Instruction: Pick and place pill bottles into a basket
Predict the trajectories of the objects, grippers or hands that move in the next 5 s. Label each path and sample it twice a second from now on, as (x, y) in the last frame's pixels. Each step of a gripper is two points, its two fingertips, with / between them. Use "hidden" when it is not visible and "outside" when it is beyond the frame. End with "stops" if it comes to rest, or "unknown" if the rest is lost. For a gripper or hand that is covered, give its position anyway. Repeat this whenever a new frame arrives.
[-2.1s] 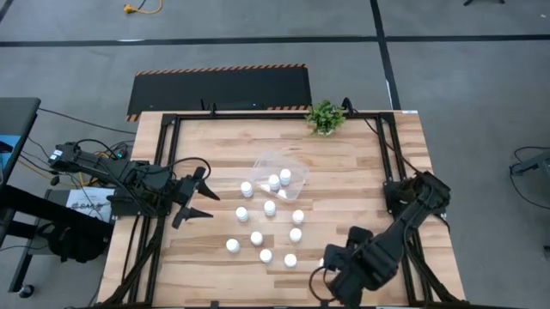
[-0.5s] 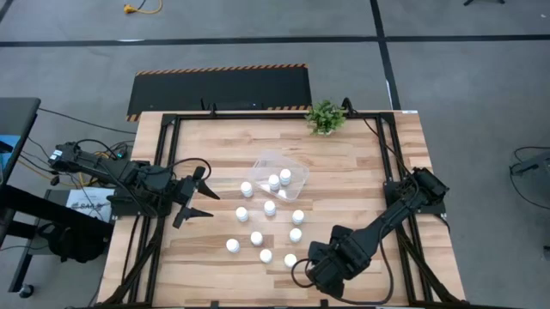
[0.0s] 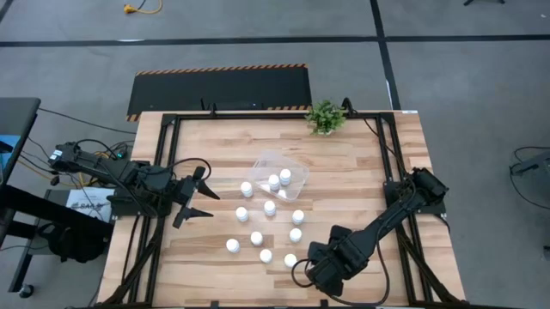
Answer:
robot's right gripper: (329, 270)/(333, 254) (328, 271)/(331, 255) (326, 272)/(329, 256) (325, 271)/(328, 256) (324, 270)/(326, 255) (324, 270)/(326, 254) (325, 271)/(326, 256) (324, 272)/(325, 257) (324, 269)/(324, 259) (321, 265)/(322, 255) (320, 256)/(321, 247)

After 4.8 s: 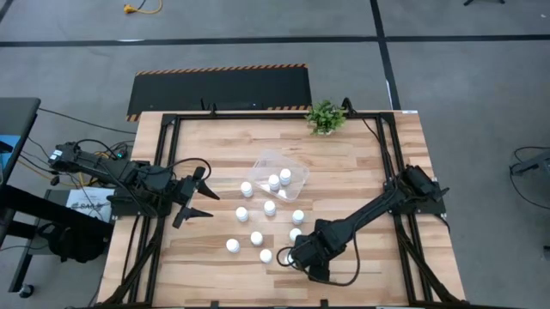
white pill bottle: (285, 177) (285, 177) (285, 177) hidden (285, 177) (285, 179) (284, 183) (284, 193) hidden hidden hidden
robot's right gripper: (318, 261)/(319, 250) (321, 249)/(322, 238) (316, 234)/(317, 224) (309, 211)/(310, 201) (300, 187)/(302, 178) (292, 182)/(293, 173) (290, 182)/(290, 176) (293, 188)/(294, 182) (300, 211)/(300, 205) (294, 218)/(295, 212) (298, 221)/(299, 207)

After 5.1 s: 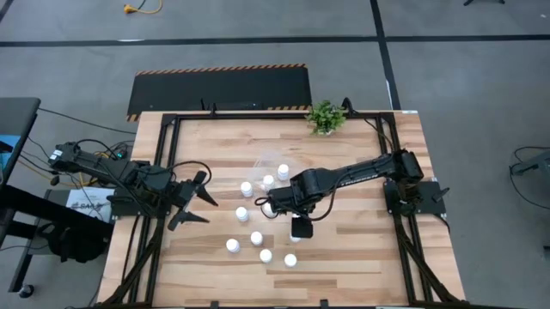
robot's right gripper: (299, 222)/(299, 207) (301, 222)/(300, 208) (300, 222)/(298, 208) (299, 221)/(297, 207) (301, 222)/(299, 208) (299, 222)/(297, 209) (298, 220)/(297, 211) (299, 220)/(298, 211) (298, 217)/(297, 208) (296, 206)/(296, 197) (296, 190)/(296, 182)

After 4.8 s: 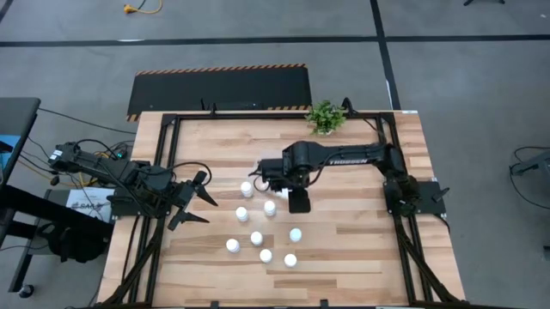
robot's right gripper: (297, 196)/(296, 188) (295, 183)/(295, 174) (293, 175)/(292, 166) (292, 178)/(291, 170) (289, 182)/(288, 175) (289, 184)/(287, 175) (291, 185)/(290, 175) (281, 188)/(283, 177) (289, 225)/(291, 213) (293, 238)/(295, 225) (296, 246)/(298, 234)

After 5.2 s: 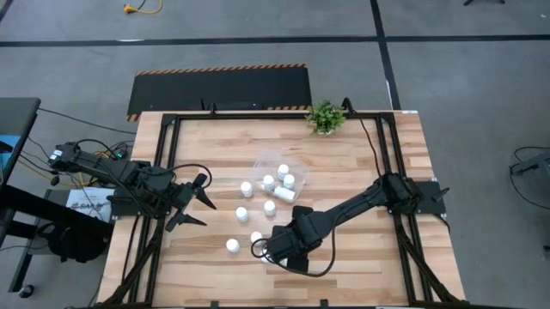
robot's right gripper: (296, 247)/(298, 234) (295, 242)/(295, 227) (294, 240)/(293, 225) (300, 241)/(298, 226) (297, 243)/(295, 229) (298, 243)/(296, 229) (297, 239)/(296, 230) (296, 235)/(295, 226) (289, 213)/(289, 204) (287, 181)/(286, 172) (289, 161)/(290, 152)

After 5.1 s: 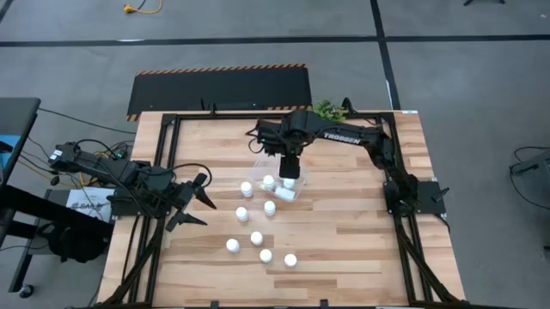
robot's right gripper: (289, 161)/(290, 152) (288, 169)/(288, 160) (291, 167)/(292, 158) (292, 158)/(294, 149) (291, 169)/(292, 160) (294, 170)/(295, 160) (305, 169)/(306, 161) (305, 176)/(305, 167) (301, 171)/(302, 162) (303, 174)/(304, 166) (301, 177)/(301, 168)

